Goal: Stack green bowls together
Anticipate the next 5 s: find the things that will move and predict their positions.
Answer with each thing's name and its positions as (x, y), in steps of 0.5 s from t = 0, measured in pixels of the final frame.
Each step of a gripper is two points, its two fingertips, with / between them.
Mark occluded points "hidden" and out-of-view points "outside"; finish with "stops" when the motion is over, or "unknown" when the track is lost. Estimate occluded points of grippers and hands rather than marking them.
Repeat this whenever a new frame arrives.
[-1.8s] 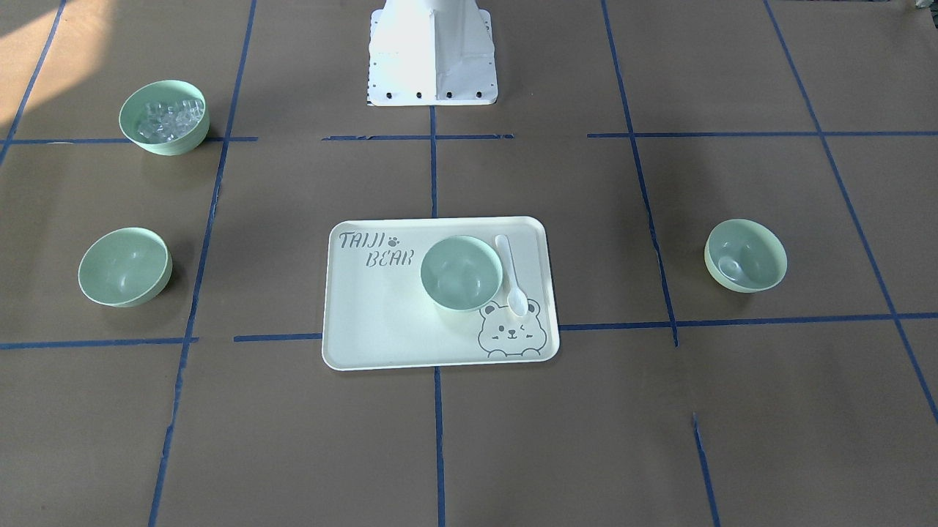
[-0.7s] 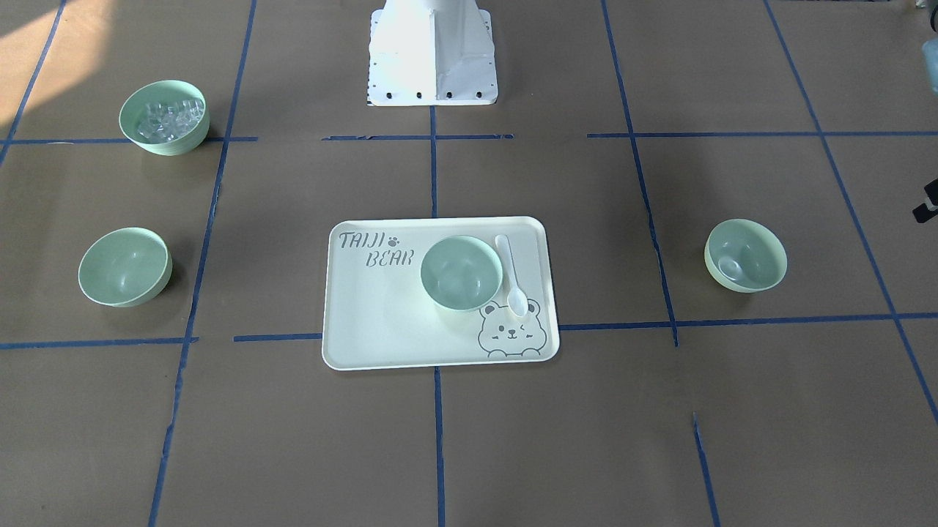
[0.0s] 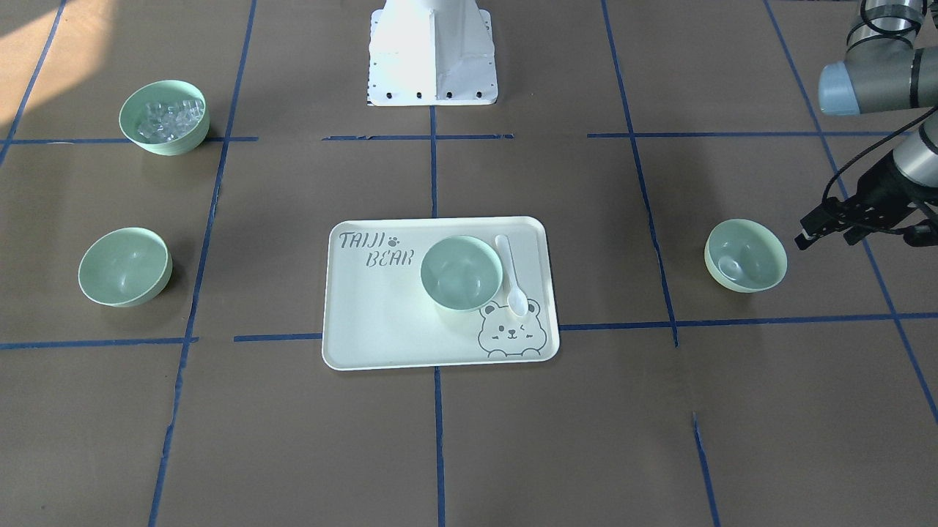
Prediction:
empty green bowl: (744, 256) (744, 256) (744, 256) (741, 262) (718, 267) (687, 270) (594, 263) (502, 257) (464, 262) stops
robot's left gripper: (848, 243)/(802, 246) (810, 255)/(766, 260) (790, 257)/(757, 262) (771, 260)/(765, 261) (768, 249)/(766, 249) (713, 258)/(711, 259) (582, 244)/(580, 245) (516, 242)/(514, 243) (487, 245)/(485, 247) (497, 255)/(496, 256) (501, 246)/(485, 255)
robot's right gripper: outside outside outside outside outside outside (38, 252)/outside (75, 253)/(18, 258) (82, 252)/(25, 257) stops

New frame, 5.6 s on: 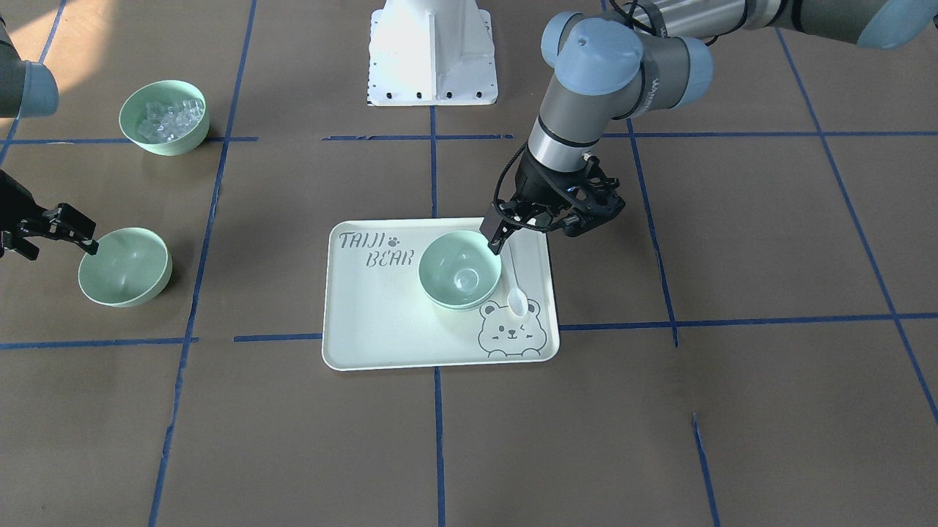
empty green bowl: (125, 266) (125, 266) (132, 261) (152, 245) (195, 232) (315, 228) (374, 238) (434, 249) (454, 257) stops
robot's left gripper: (537, 231)/(493, 251) (591, 238)/(544, 255) (676, 248)/(625, 264) (761, 258)/(708, 274) (851, 259)/(792, 271) (919, 251)/(858, 258) outside/(921, 251) outside stops
robot's right gripper: (94, 251)/(39, 256) (112, 253)/(57, 258) (107, 259)/(85, 261) (117, 250)/(115, 251) (155, 237)/(153, 237) (286, 234)/(284, 235) (383, 240)/(381, 240) (410, 254)/(407, 254) (417, 256)/(412, 256) (445, 266)/(397, 265) (398, 267)/(340, 264)

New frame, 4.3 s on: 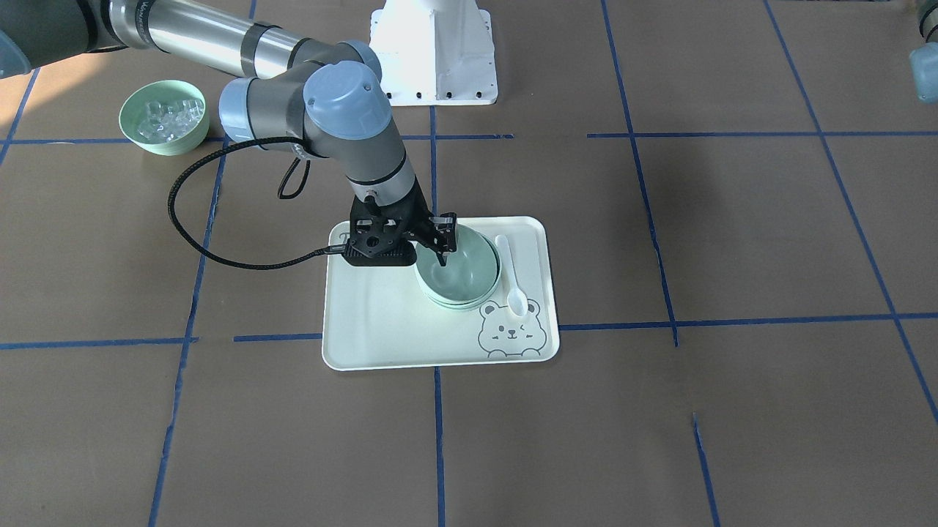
robot's left gripper: outside outside outside outside/(924, 234) outside/(925, 222) outside outside stops
robot's right gripper: (440, 264)/(406, 263) (429, 270)/(373, 267) (291, 258)/(227, 260) (105, 252)/(31, 264) outside outside outside outside outside stops

